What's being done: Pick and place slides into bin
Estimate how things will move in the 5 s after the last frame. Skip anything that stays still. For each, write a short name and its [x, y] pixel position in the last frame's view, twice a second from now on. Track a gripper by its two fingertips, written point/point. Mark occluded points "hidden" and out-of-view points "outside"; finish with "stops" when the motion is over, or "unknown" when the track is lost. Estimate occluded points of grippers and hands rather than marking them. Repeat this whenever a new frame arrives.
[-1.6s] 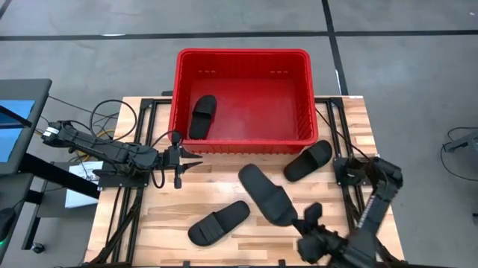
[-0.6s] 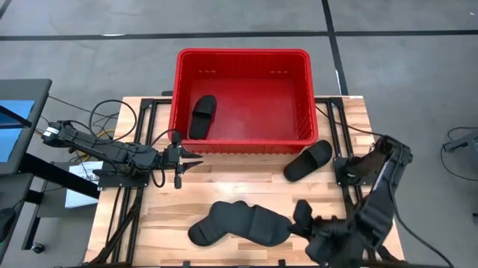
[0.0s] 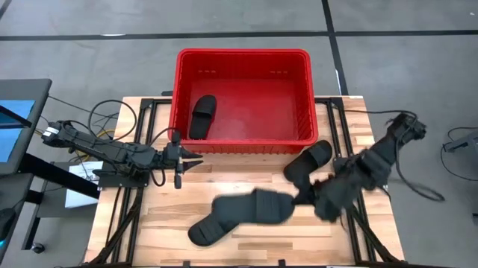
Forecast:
black slide sandal: [253, 207] [255, 193] [257, 178] [259, 174] [262, 185] [265, 196] [265, 199] [264, 198] stops
robot's left gripper: [203, 157]/[203, 161] [203, 154]/[203, 159] [201, 156]/[200, 161] [207, 163]/[206, 167] [230, 162]/[229, 166] [238, 183]/[236, 186] [239, 185]/[236, 189] [226, 195]/[222, 198] [222, 200]/[219, 203] [229, 190]/[226, 193] [229, 181]/[224, 188]
robot's right gripper: [293, 202]/[293, 202] [295, 167]/[295, 167] [291, 163]/[291, 163] [294, 175]/[294, 175] [299, 185]/[299, 185] [300, 189]/[300, 189] [301, 192]/[301, 192] [300, 189]/[300, 189] stops

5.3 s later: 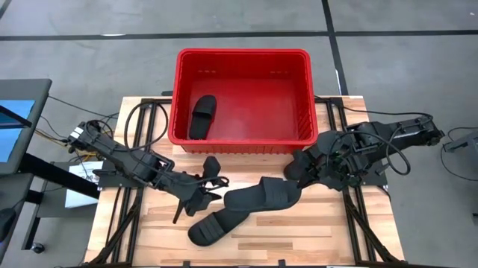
black slide sandal: [263, 195] [262, 195] [263, 197] [262, 196] [261, 193] [261, 189] [253, 175] [237, 136] [216, 96] [204, 86] [204, 89]
robot's left gripper: [227, 185]/[220, 195] [228, 192]/[221, 202] [234, 199]/[226, 208] [230, 198]/[223, 206] [237, 194]/[231, 203] [237, 187]/[236, 189] [232, 181]/[231, 182] [215, 144]/[215, 146] [200, 108]/[201, 110] [190, 102]/[191, 104] [192, 103]/[193, 105]
robot's right gripper: [298, 188]/[298, 188] [298, 187]/[298, 187] [297, 187]/[297, 187] [297, 187]/[297, 187] [297, 187]/[297, 187] [298, 187]/[297, 186] [297, 188]/[295, 186] [290, 175]/[289, 172] stops

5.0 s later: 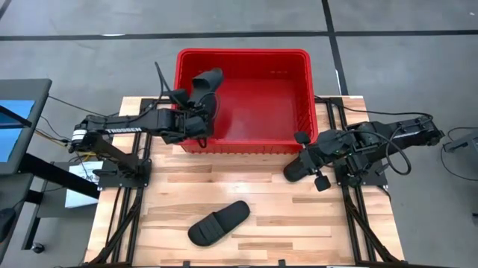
black slide sandal: [204, 89] [203, 89] [202, 89] [201, 90] [200, 91] [197, 92] [194, 94] [195, 100] [197, 98] [197, 102] [197, 107]

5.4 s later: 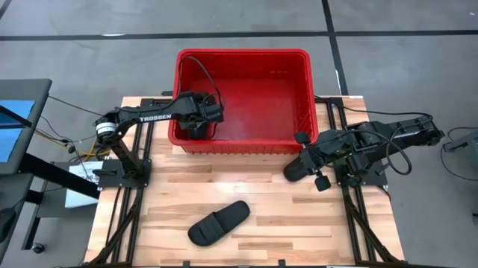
robot's left gripper: [188, 112]/[188, 114] [189, 114]/[189, 116] [189, 112]/[190, 118] [190, 115]/[191, 121] [190, 115]/[190, 125] [191, 117]/[191, 127] [192, 114]/[192, 125] [189, 115]/[190, 125] [190, 113]/[190, 123] [195, 100]/[196, 111] [192, 102]/[192, 112]

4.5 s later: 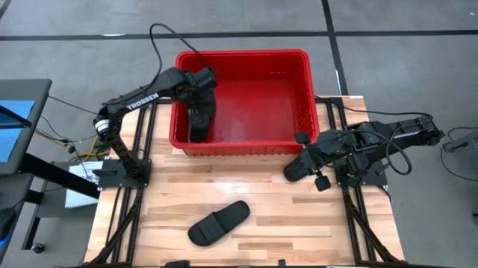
robot's left gripper: [195, 100]/[196, 111] [192, 102]/[192, 112] [203, 96]/[205, 106] [206, 89]/[207, 102] [208, 112]/[209, 125] [204, 132]/[204, 144] [198, 138]/[198, 150] [197, 144]/[196, 156] [197, 150]/[196, 162] stops
robot's right gripper: [289, 172]/[288, 169] [289, 172]/[288, 169] [289, 172]/[288, 169] [289, 172]/[288, 169] [289, 172]/[288, 169] [289, 172]/[288, 169] [289, 172]/[288, 169] [289, 172]/[288, 169] [289, 172]/[288, 169] [286, 172]/[285, 169] [279, 167]/[278, 164]

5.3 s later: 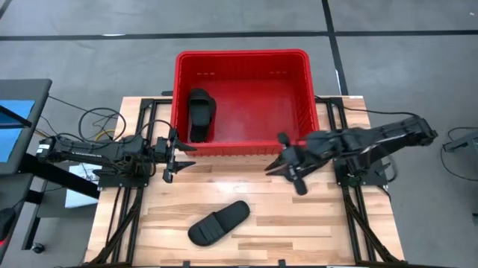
black slide sandal: [218, 223] [218, 223] [218, 223] [218, 223] [218, 223] [218, 224] [220, 224] [221, 225] [228, 214] [236, 199] [242, 188]
robot's right gripper: [264, 174]/[264, 171] [248, 183]/[248, 180] [252, 199]/[253, 195] [245, 209]/[248, 200] [243, 207]/[248, 200] [242, 207]/[247, 200] [243, 211]/[247, 206] [245, 209]/[246, 208] [250, 213]/[251, 212] [256, 201]/[257, 200] [281, 165]/[282, 164]

